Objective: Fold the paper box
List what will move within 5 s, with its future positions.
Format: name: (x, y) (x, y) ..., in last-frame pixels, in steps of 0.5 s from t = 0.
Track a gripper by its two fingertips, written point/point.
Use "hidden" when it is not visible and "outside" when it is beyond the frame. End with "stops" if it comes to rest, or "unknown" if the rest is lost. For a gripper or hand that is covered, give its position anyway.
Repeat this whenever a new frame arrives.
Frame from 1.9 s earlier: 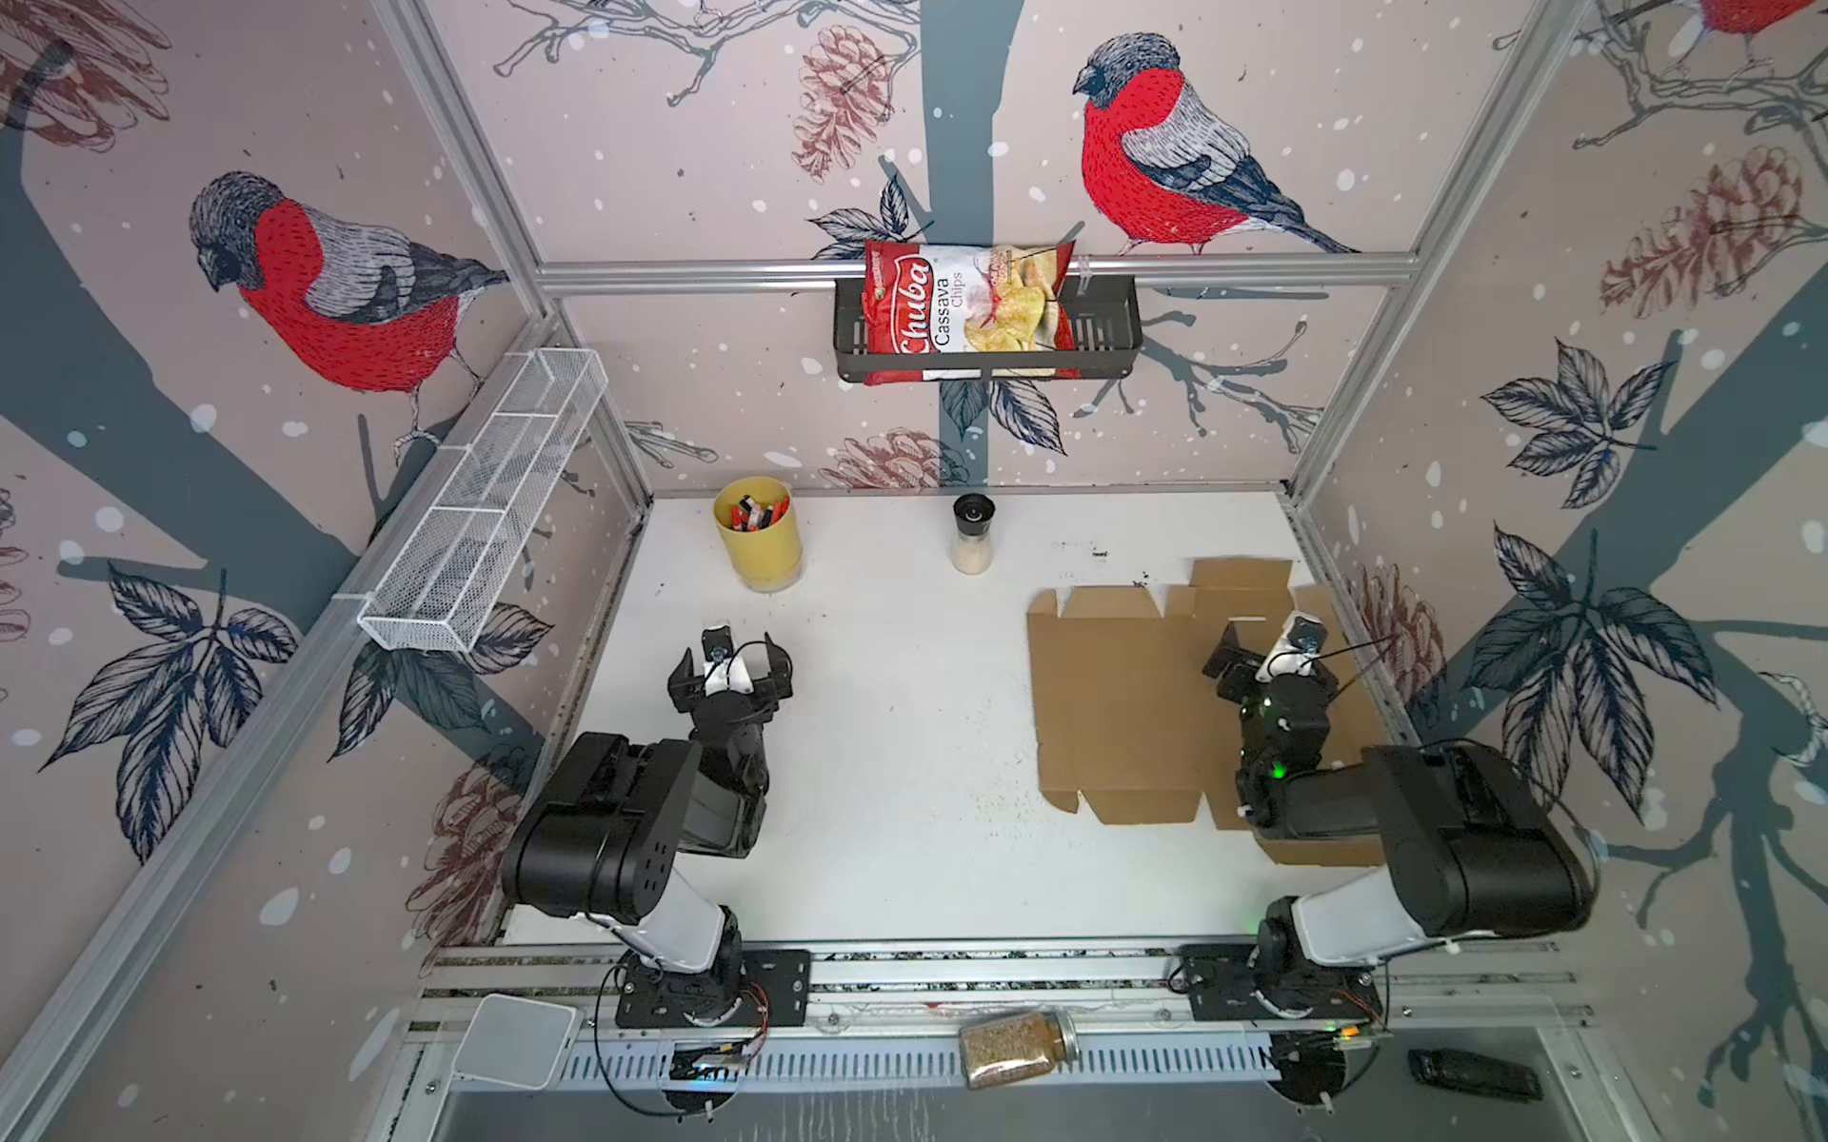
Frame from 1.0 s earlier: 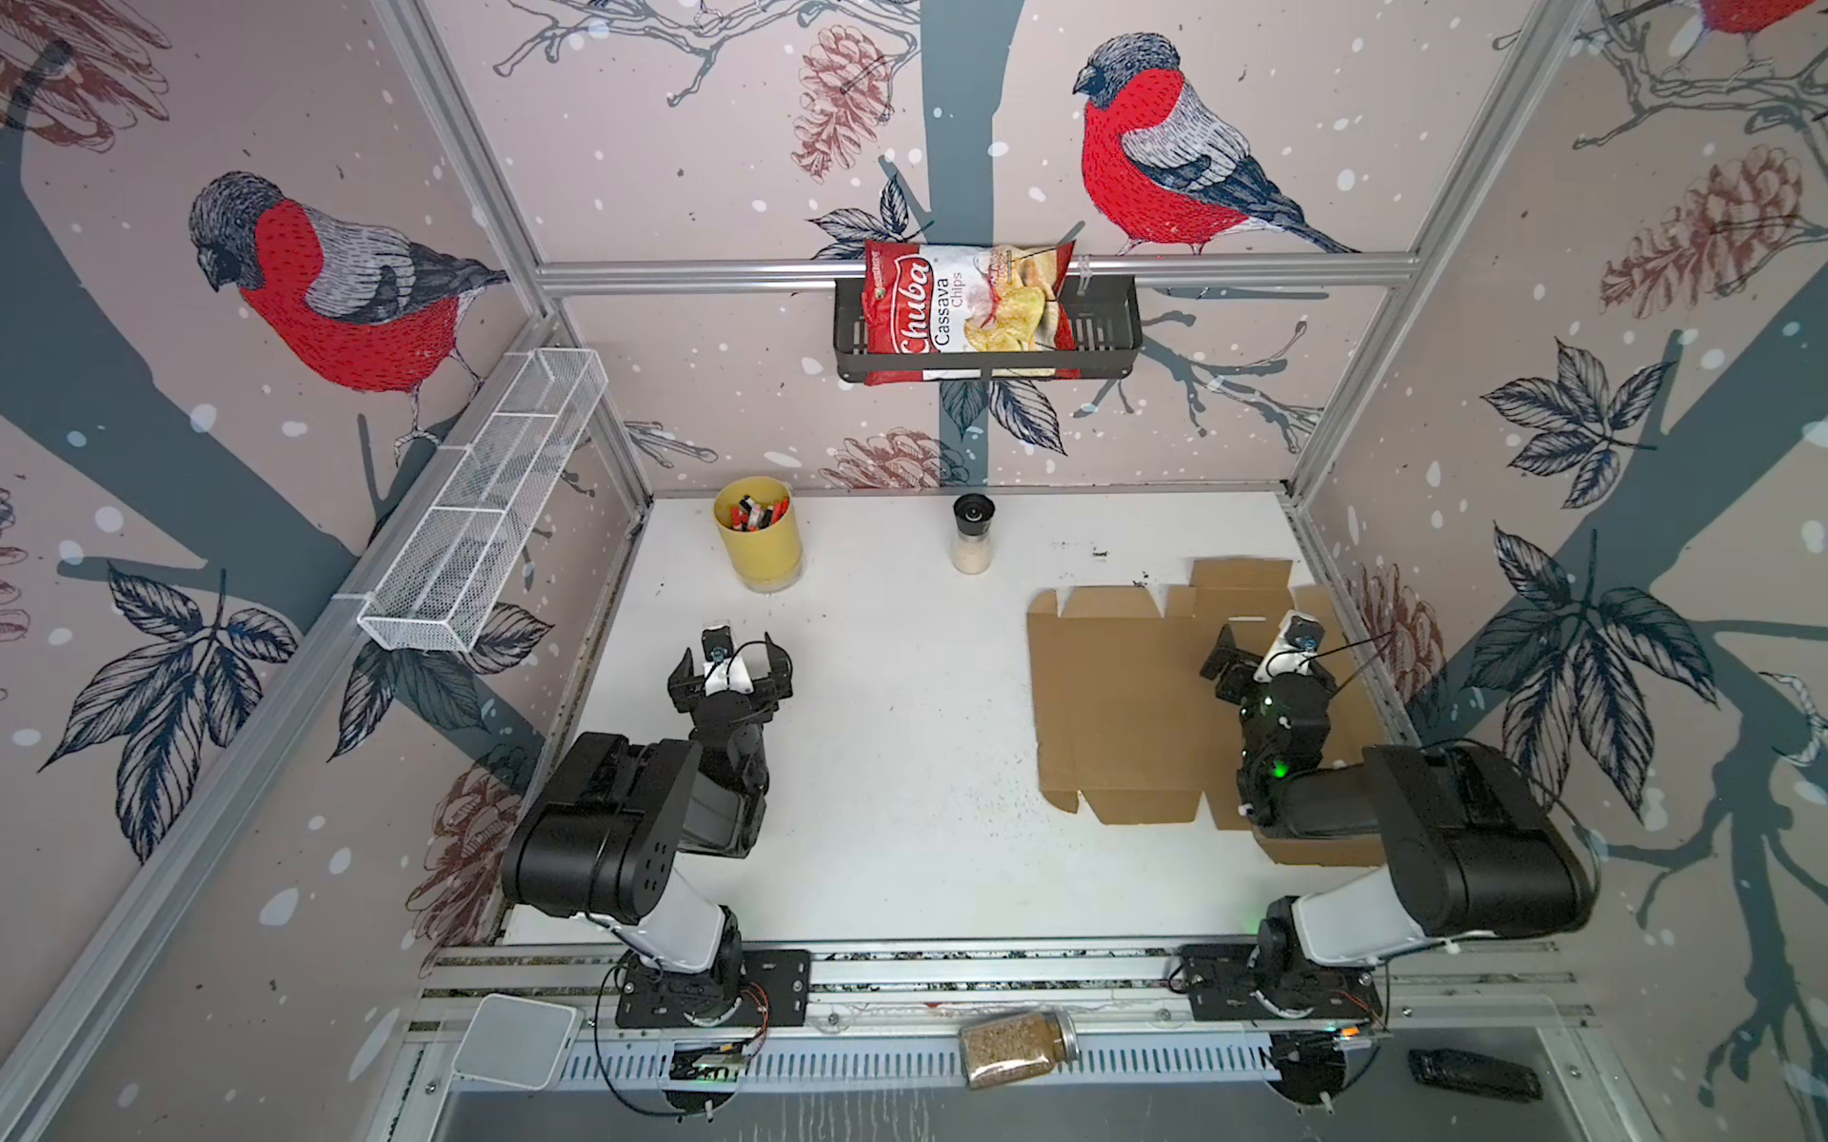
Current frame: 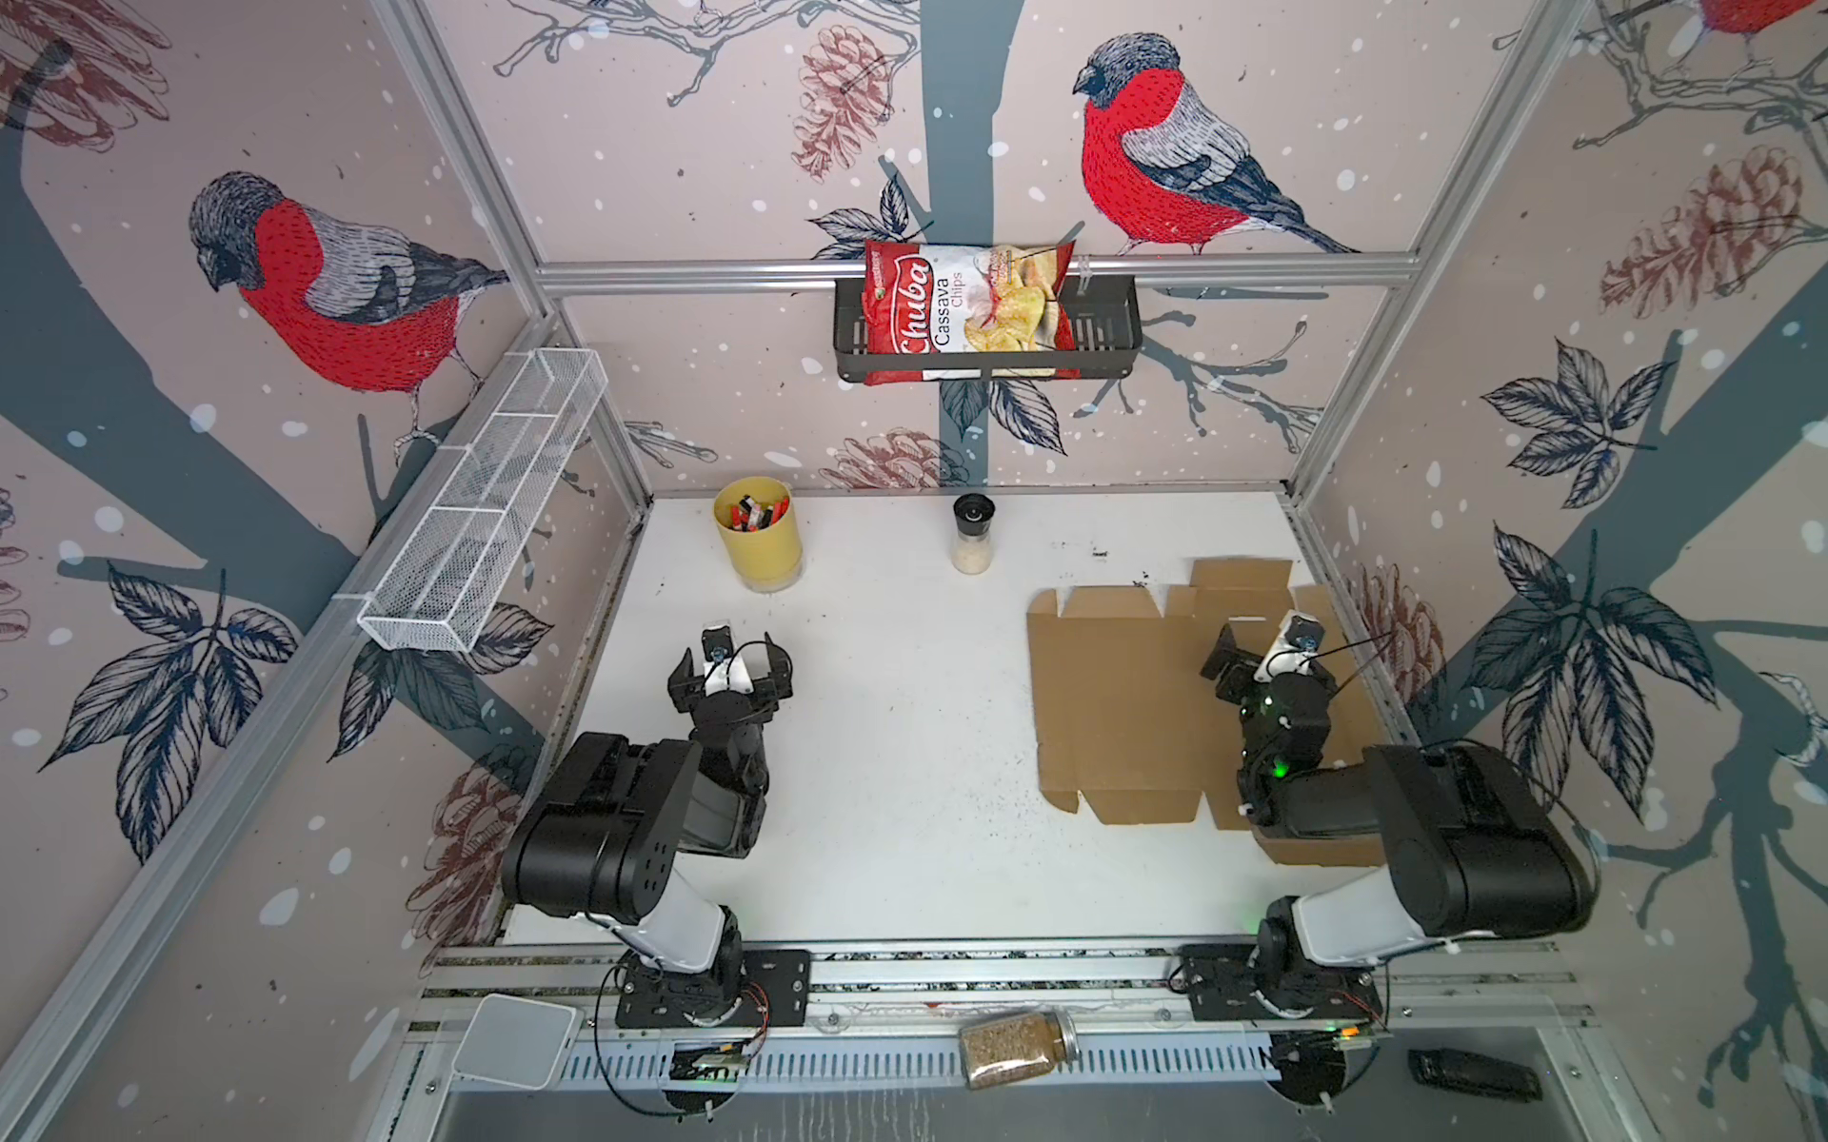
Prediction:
brown cardboard box: (1200, 705) (1200, 705) (1200, 705) (1200, 705) (1200, 705) (1142, 699) (1028, 694) (1020, 696) (1017, 697) (1015, 697) (985, 695)
robot's left gripper: (691, 651)/(762, 637) (684, 649)/(755, 633) (691, 623)/(766, 602) (710, 598)/(771, 575) (808, 635)/(857, 623) (814, 640)/(863, 628) (806, 636)/(856, 622) (828, 621)/(878, 612) (972, 640)/(1013, 643) (983, 674)/(1020, 678) (959, 720)/(991, 721)
robot's right gripper: (1228, 629)/(1298, 651) (1231, 628)/(1301, 651) (1230, 551)/(1304, 579) (1163, 569)/(1215, 600) (1116, 672)/(1171, 698) (1066, 686)/(1120, 704) (931, 692)/(982, 704) (986, 629)/(1028, 646) (1153, 653)/(1192, 683) (1143, 673)/(1183, 698) (1116, 678)/(1133, 684)

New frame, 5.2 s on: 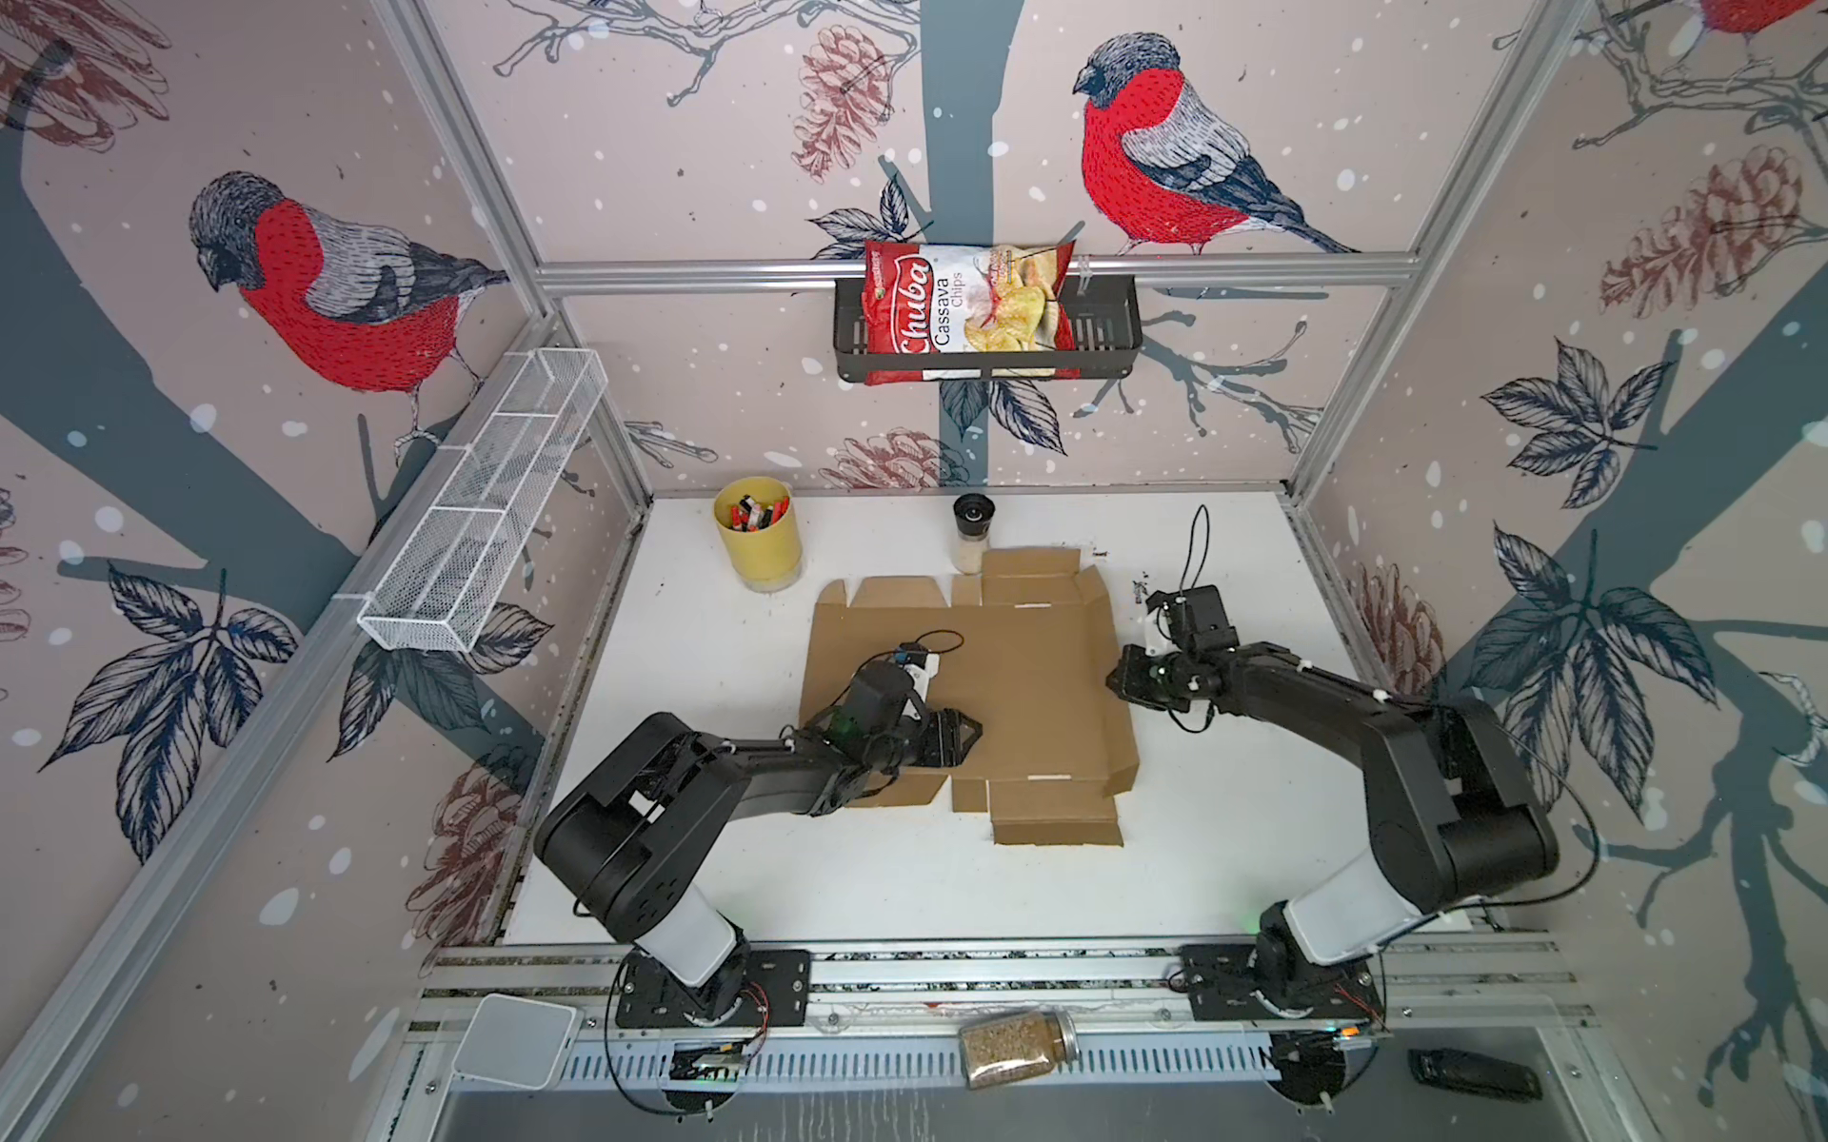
robot's left gripper: (946, 729)/(980, 730) (950, 741)/(984, 745) (880, 653)/(922, 656) (856, 646)/(899, 647) (819, 630)/(864, 627) (807, 614)/(854, 605) (863, 544)/(907, 535) (895, 567)/(937, 563) (906, 581)/(945, 577) (917, 583)/(946, 579) (864, 603)/(903, 595)
robot's right gripper: (1107, 681)/(1117, 684) (1095, 673)/(1097, 674) (1079, 653)/(1081, 652) (1069, 622)/(1070, 621) (1030, 578)/(1031, 576) (1018, 614)/(1019, 613) stops

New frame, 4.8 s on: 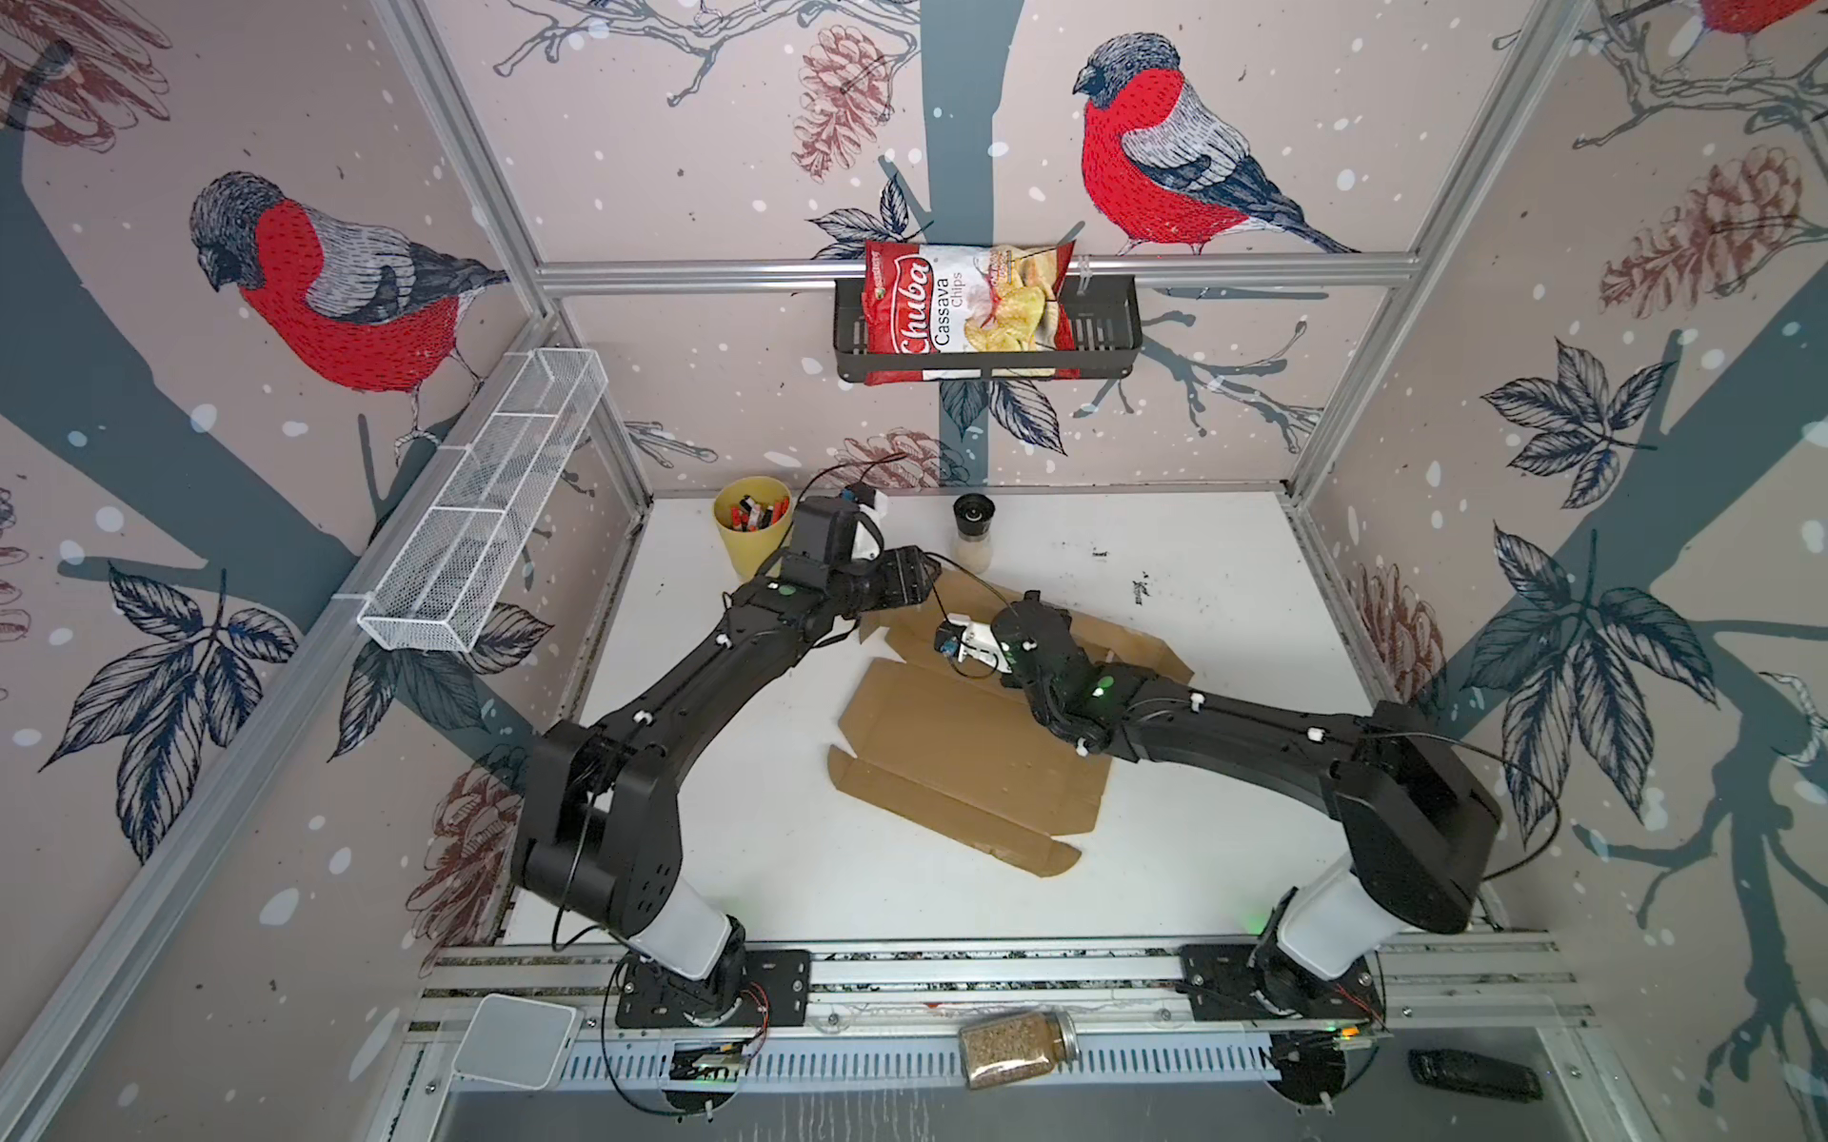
robot's left gripper: (899, 575)/(937, 568) (863, 676)/(899, 668) (880, 656)/(923, 655) (884, 638)/(928, 638) (884, 644)/(927, 642) (900, 633)/(941, 635) (914, 645)/(955, 647) (882, 699)/(921, 695) (869, 716)/(901, 708) (818, 623)/(865, 617) (816, 587)/(850, 589)

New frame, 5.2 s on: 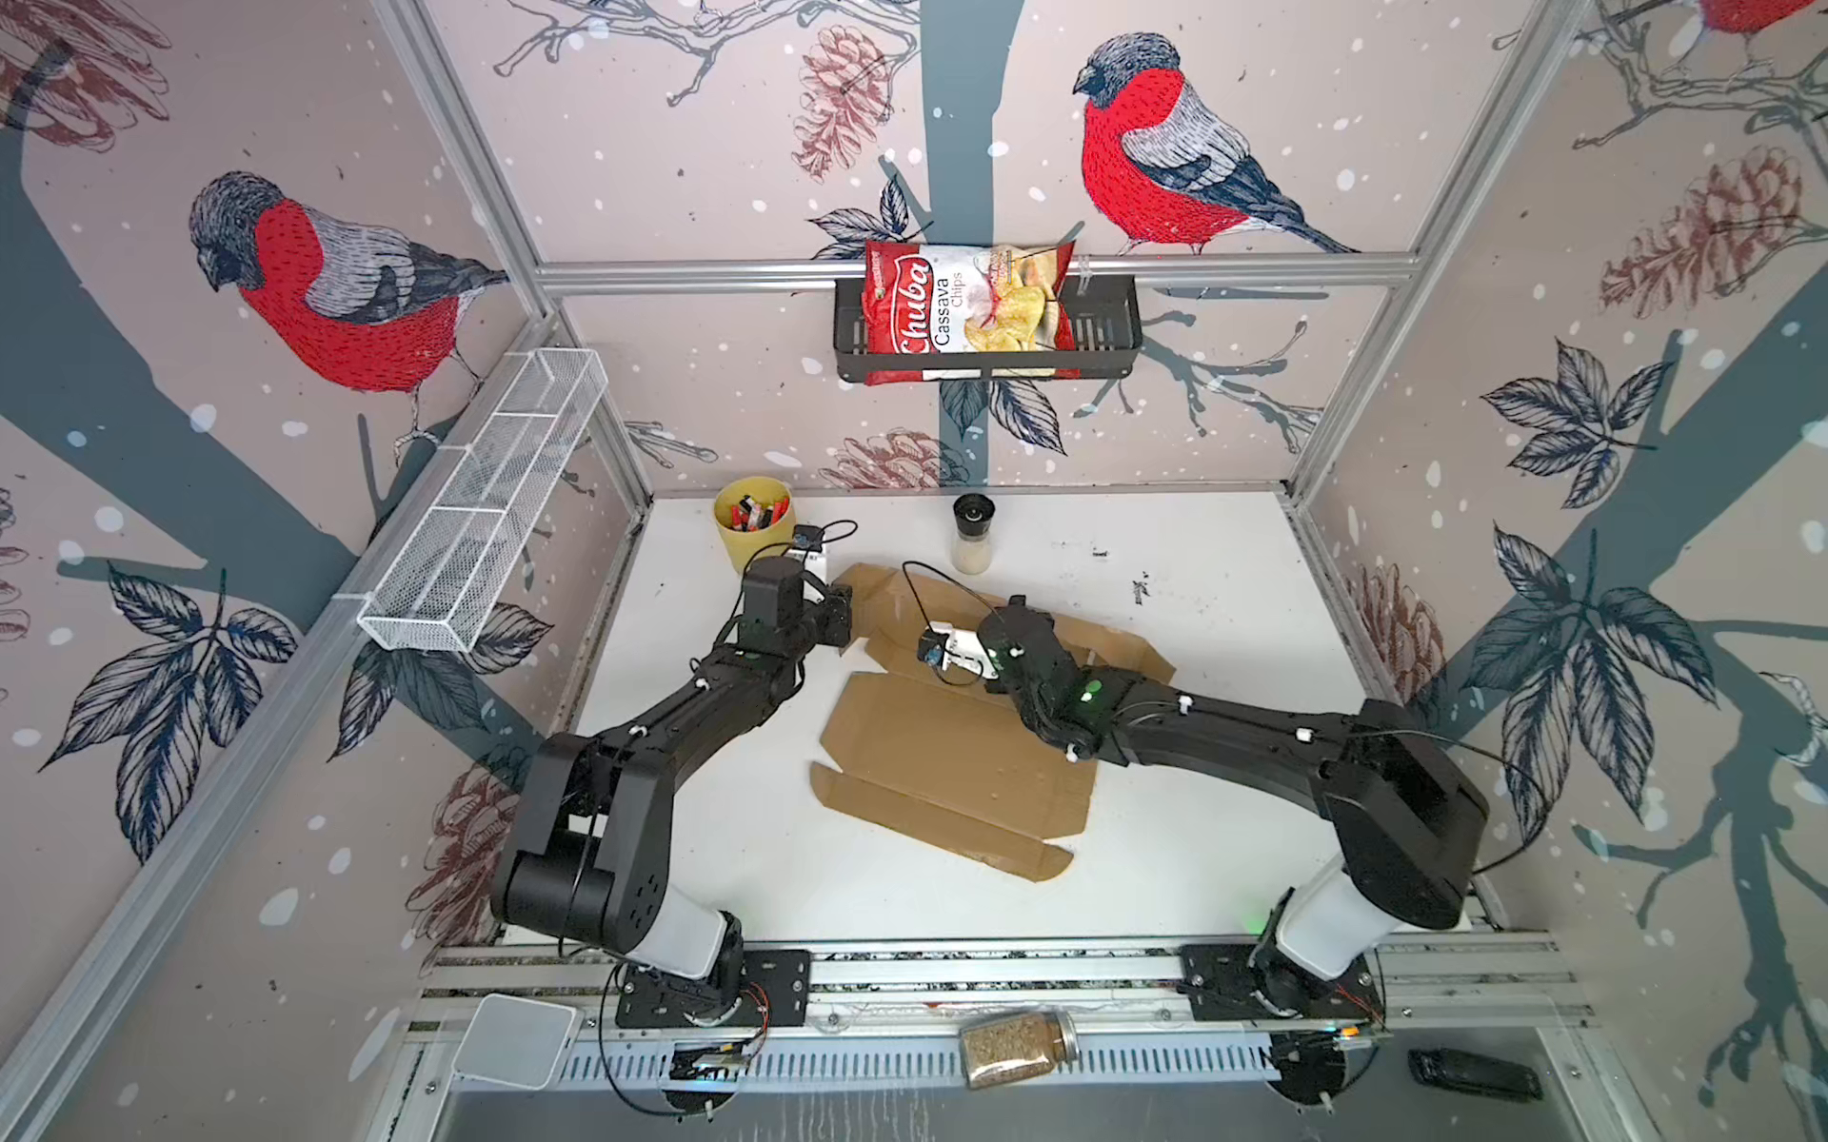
robot's left gripper: (830, 587)/(849, 589) (849, 593)/(849, 593) (853, 608)/(853, 608) (867, 616)/(867, 616) (876, 623)/(876, 623) (880, 637)/(887, 638) (834, 585)/(859, 586) (841, 570)/(866, 566) (859, 608)/(886, 605) (859, 580)/(898, 578) (880, 625)/(910, 625)

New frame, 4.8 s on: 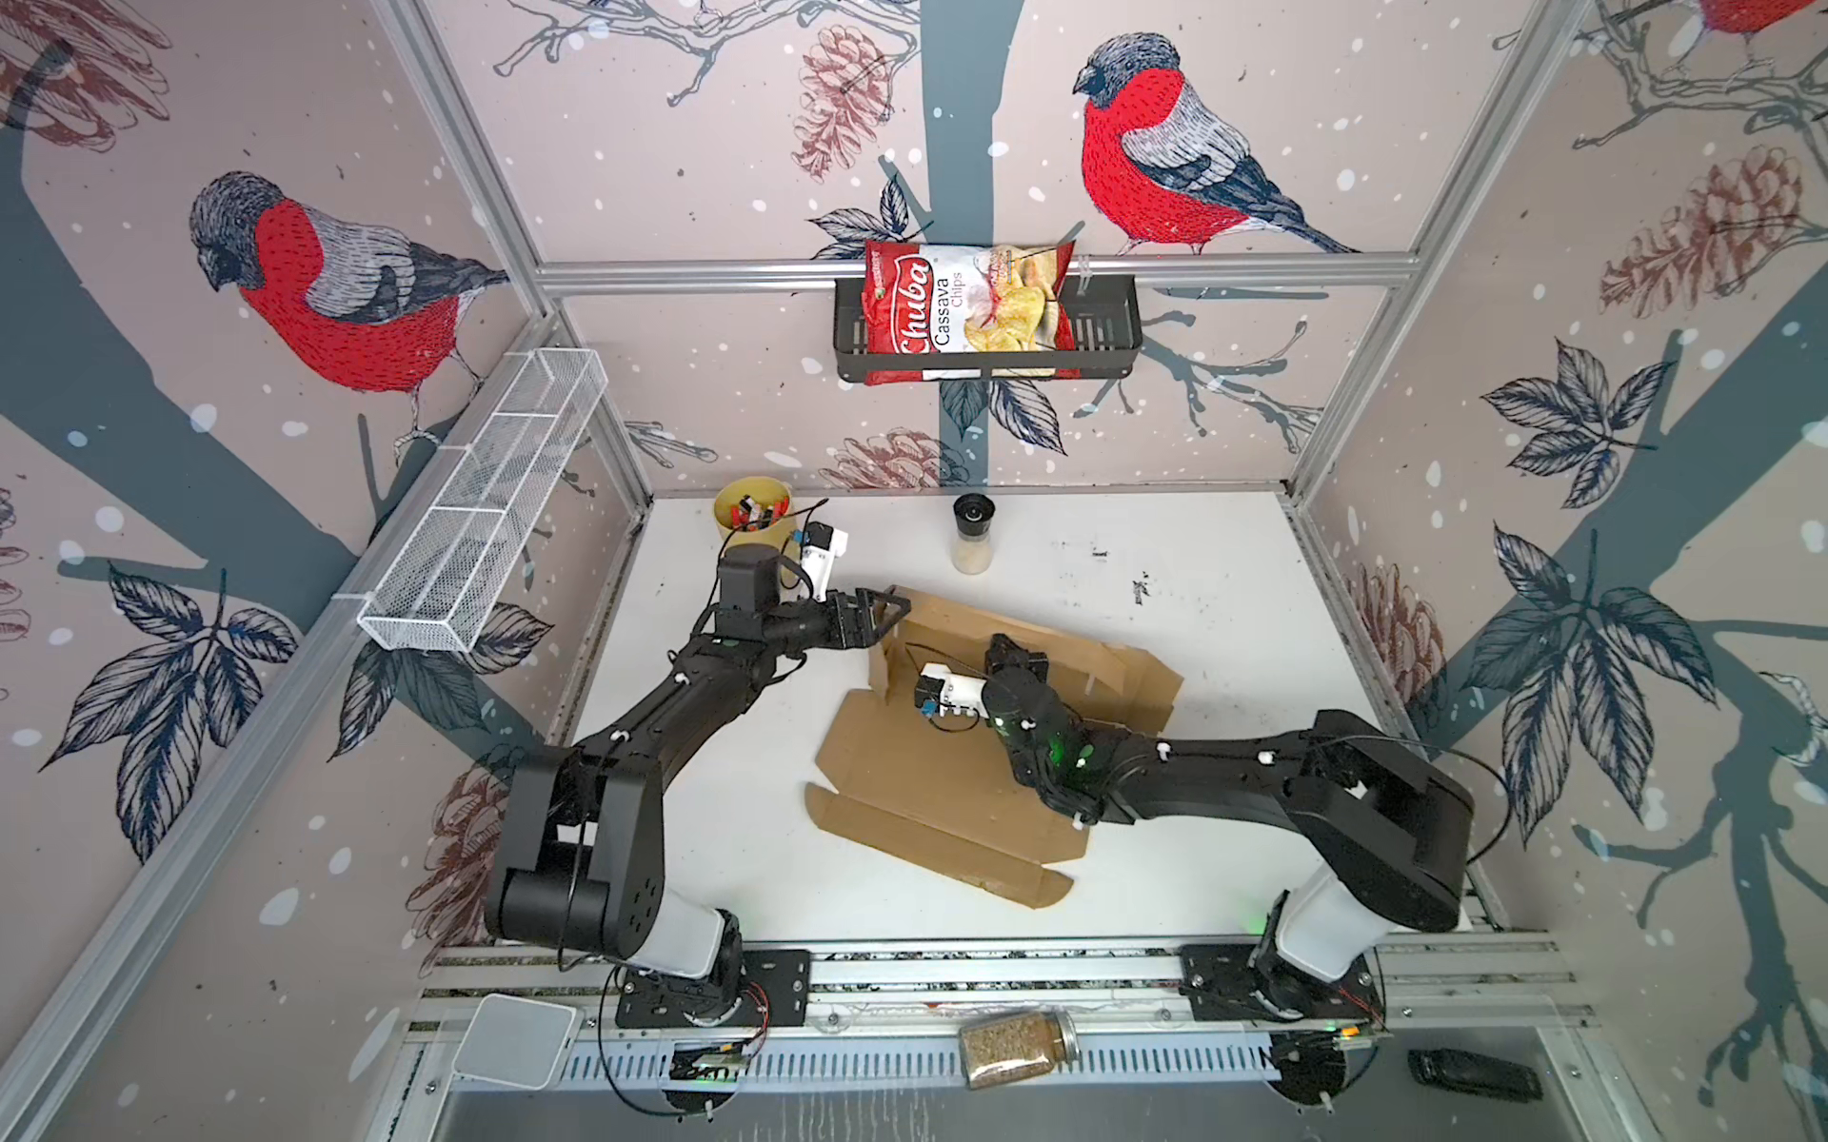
robot's left gripper: (875, 605)/(909, 606) (870, 627)/(901, 631) (788, 599)/(822, 597) (793, 615)/(830, 604) (831, 631)/(871, 629) (844, 650)/(887, 653) (851, 658)/(893, 662) (864, 665)/(902, 669) (854, 648)/(895, 654) (864, 642)/(896, 650) (871, 645)/(897, 651)

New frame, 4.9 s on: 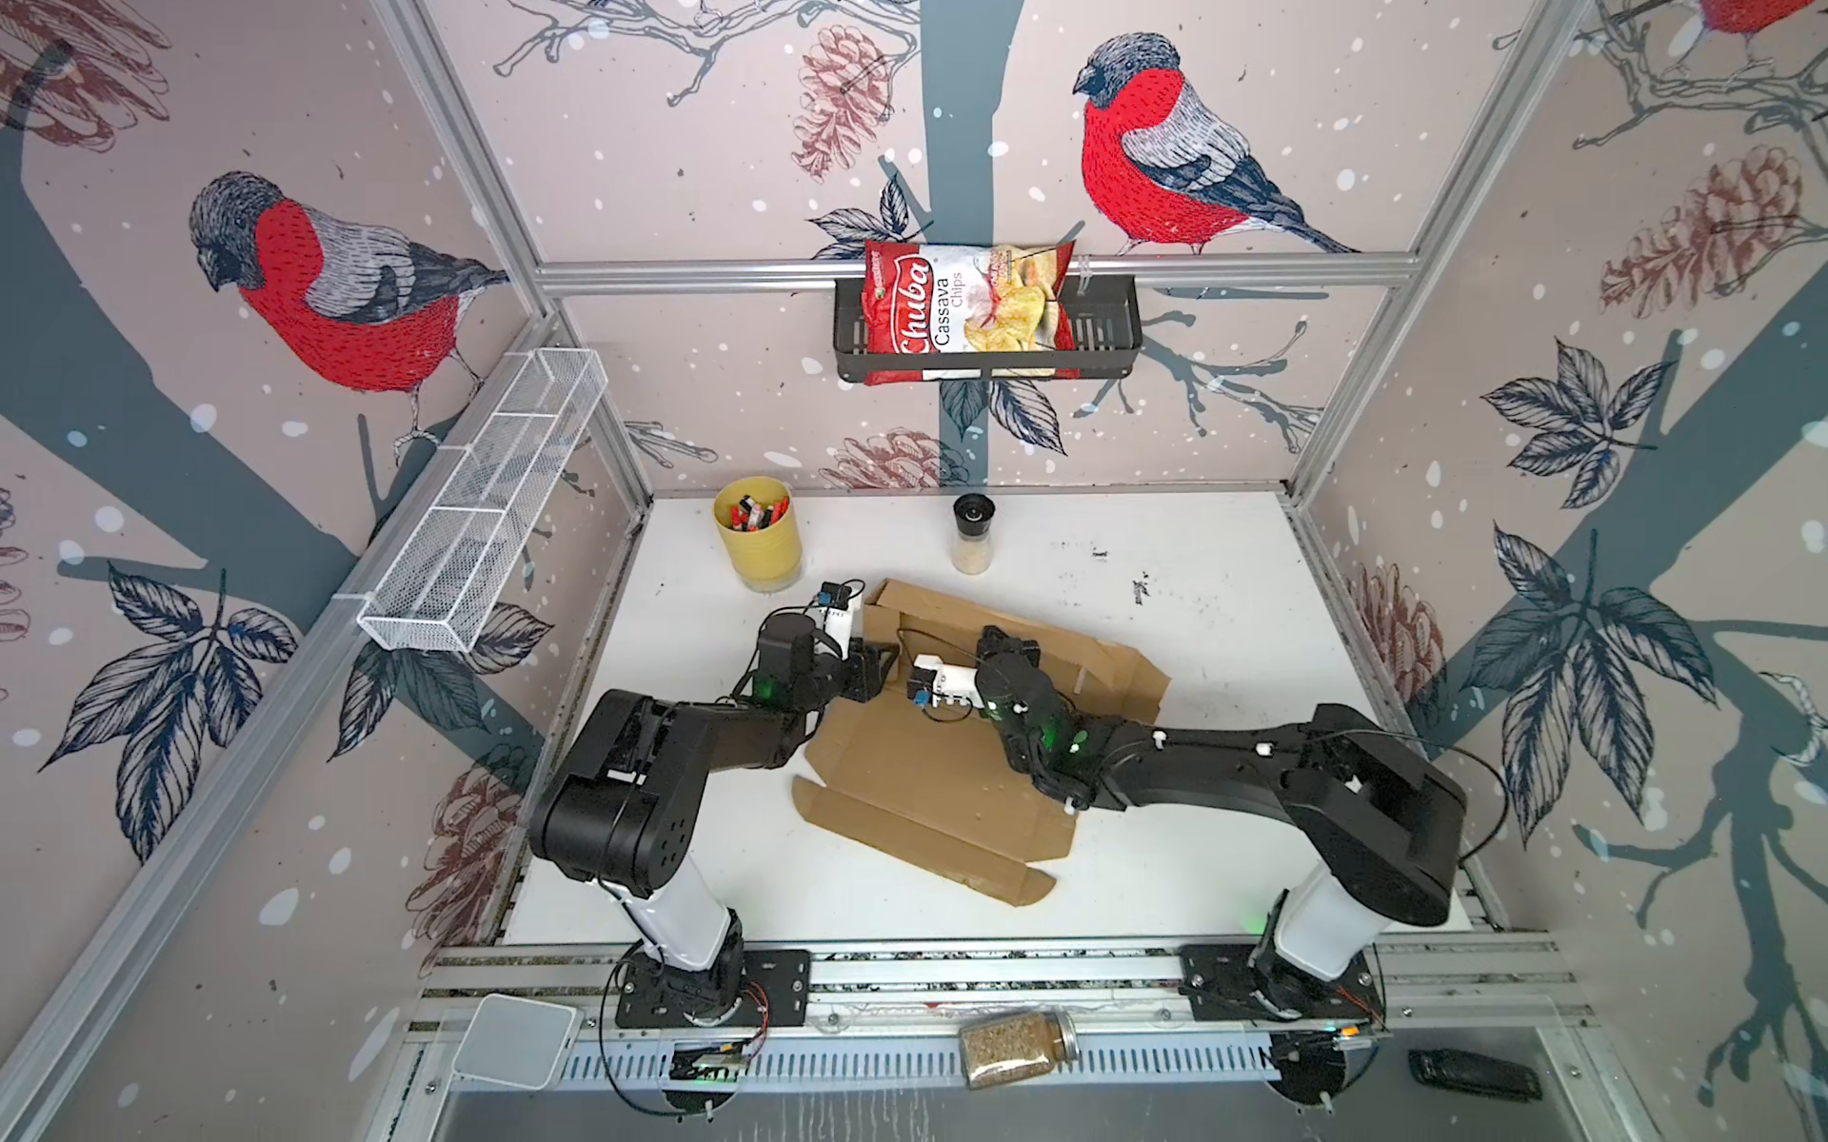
robot's left gripper: (869, 642)/(897, 649) (874, 647)/(892, 650) (869, 644)/(884, 646) (874, 642)/(876, 642) (856, 630)/(885, 632) (861, 608)/(881, 610) (865, 610)/(871, 611) (833, 650)/(871, 651) (846, 653)/(872, 652) (846, 648)/(871, 648) (848, 623)/(868, 624)

